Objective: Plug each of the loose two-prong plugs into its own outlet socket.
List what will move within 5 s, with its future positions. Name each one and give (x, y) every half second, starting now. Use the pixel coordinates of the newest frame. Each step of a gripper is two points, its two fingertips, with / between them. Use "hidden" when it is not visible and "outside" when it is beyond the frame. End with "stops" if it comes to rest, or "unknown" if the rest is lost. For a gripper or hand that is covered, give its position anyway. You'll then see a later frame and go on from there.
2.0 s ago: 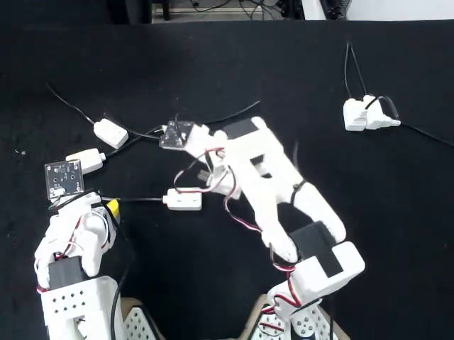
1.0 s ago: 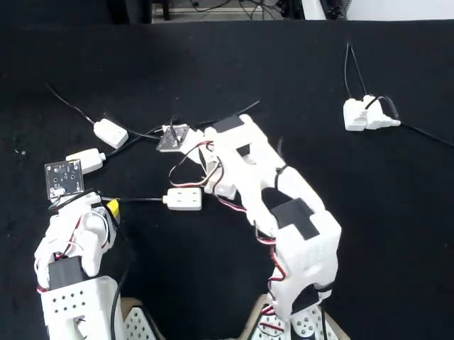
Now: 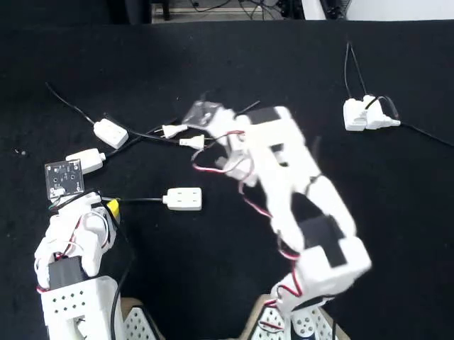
white two-prong plug: (224, 164) (240, 176) (235, 194) (235, 194) (235, 194) (233, 194) (231, 198) (233, 195) (230, 190) hidden hidden
left gripper: (91, 200)/(116, 200) (91, 200)/(116, 200) (91, 200)/(116, 200) (90, 199)/(116, 198) (90, 197)/(116, 196) (90, 197)/(116, 196) (90, 197)/(116, 196) (90, 197)/(116, 196) (92, 193)/(118, 192) (101, 187)/(128, 188) (113, 182)/(143, 185)
right gripper: (228, 160)/(221, 171) (245, 172)/(238, 183) (239, 190)/(232, 200) (239, 190)/(232, 200) (239, 189)/(232, 200) (237, 189)/(229, 199) (235, 193)/(227, 203) (237, 191)/(230, 201) (234, 186)/(227, 196) (219, 183)/(211, 193) (198, 183)/(190, 193)

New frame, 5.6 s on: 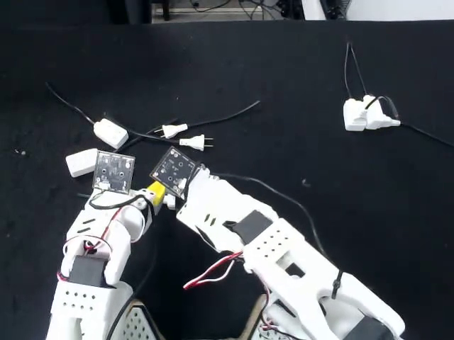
white two-prong plug: hidden hidden hidden hidden (255, 163) (242, 172) (233, 177) stops
left gripper: (128, 176)/(161, 181) (128, 174)/(164, 178) (125, 173)/(161, 177) (122, 172)/(158, 176) stops
right gripper: (172, 183)/(165, 193) (174, 181)/(167, 191) (189, 175)/(182, 184) (205, 168)/(197, 178) (240, 162)/(233, 171) (253, 171)/(243, 181) (245, 177)/(235, 188) (241, 175)/(231, 185) (237, 174)/(228, 183) (238, 172)/(229, 181) (239, 171)/(231, 180)

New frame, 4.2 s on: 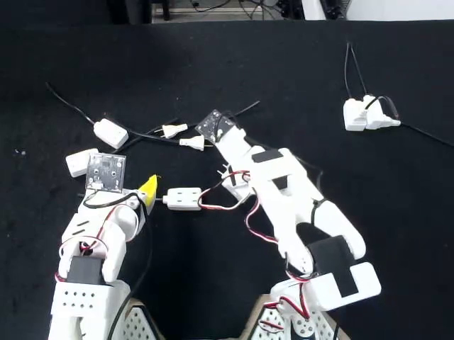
white two-prong plug: (231, 176) (234, 175) (235, 174) (236, 174) (231, 171) hidden hidden hidden (179, 176) (182, 178) (191, 165)
left gripper: (120, 171)/(156, 175) (120, 171)/(156, 175) (120, 171)/(156, 175) (120, 171)/(156, 175) (120, 171)/(156, 175) (131, 163)/(166, 168) (136, 163)/(170, 170) (137, 167)/(170, 174) (138, 169)/(171, 174) (110, 166)/(144, 166) (90, 165)/(125, 162)
right gripper: (236, 174)/(228, 183) (239, 171)/(231, 181) (240, 170)/(231, 179) (240, 170)/(232, 179) (236, 168)/(227, 177) (196, 169)/(188, 179) (173, 167)/(166, 177) (172, 168)/(165, 178) (179, 171)/(172, 180) (187, 174)/(179, 184) (196, 162)/(188, 171)

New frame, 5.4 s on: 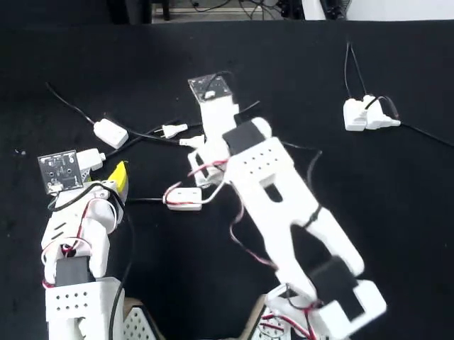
white two-prong plug: (199, 145) (197, 167) (194, 188) (191, 193) (187, 193) (183, 193) (188, 197) (192, 201) hidden hidden (195, 241)
white outlet socket with cord: (183, 199) (183, 199) (183, 199) (183, 199) (182, 198) (182, 198) (182, 199) (181, 202) (178, 215) (175, 227) (168, 222)
left gripper: (88, 165)/(123, 161) (90, 165)/(125, 161) (92, 165)/(127, 161) (92, 165)/(128, 161) (92, 165)/(128, 161) (92, 165)/(128, 161) (92, 165)/(128, 161) (92, 165)/(127, 161) (90, 165)/(126, 161) (85, 167)/(120, 162) (52, 178)/(82, 161)
right gripper: (205, 144)/(196, 152) (202, 164)/(193, 171) (199, 184)/(189, 191) (196, 188)/(186, 195) (192, 187)/(182, 194) (189, 187)/(179, 194) (195, 163)/(181, 172) (199, 153)/(183, 162) (199, 194)/(188, 205) (199, 233)/(192, 245) (197, 233)/(190, 244)

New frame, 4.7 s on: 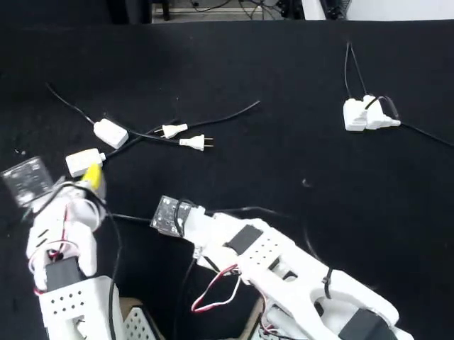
white two-prong plug: (199, 249) (194, 239) hidden hidden hidden (184, 232) (199, 211) (236, 166) (231, 212) (231, 208) hidden
left gripper: (63, 176)/(97, 164) (48, 178)/(77, 161) (49, 178)/(78, 161) (49, 178)/(78, 161) (49, 178)/(78, 161) (49, 178)/(78, 161) (49, 178)/(78, 161) (49, 178)/(78, 161) (49, 178)/(78, 161) (53, 177)/(83, 160) (110, 168)/(142, 175)
right gripper: (198, 234)/(192, 246) (195, 234)/(187, 245) (188, 237)/(180, 248) (191, 235)/(182, 245) (182, 236)/(173, 246) (186, 230)/(178, 240) (204, 207)/(196, 217) (240, 161)/(232, 171) (234, 207)/(228, 217) (235, 203)/(229, 213) (172, 189)/(167, 199)

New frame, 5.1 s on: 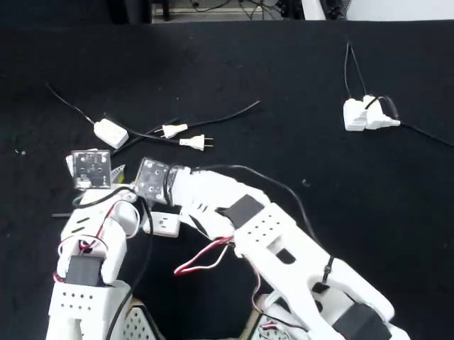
white two-prong plug: hidden hidden hidden hidden hidden hidden (175, 175) (214, 156) (215, 156) stops
white outlet socket with cord: (160, 225) (160, 225) (160, 225) (160, 225) (160, 225) (160, 225) (160, 225) (160, 225) (163, 205) (164, 195) (163, 188)
left gripper: (124, 166)/(157, 178) (124, 165)/(157, 178) (122, 165)/(155, 176) (122, 167)/(155, 176) (123, 167)/(156, 177) (123, 167)/(156, 176) (96, 169)/(130, 165) (133, 224)/(143, 234) (145, 205)/(149, 215) (150, 193)/(153, 204) (153, 183)/(157, 195)
right gripper: (157, 186)/(152, 196) (156, 183)/(150, 193) (156, 178)/(150, 188) (159, 178)/(153, 189) (161, 179)/(155, 190) (162, 178)/(156, 188) (179, 171)/(172, 181) (219, 153)/(211, 162) (221, 154)/(213, 163) stops

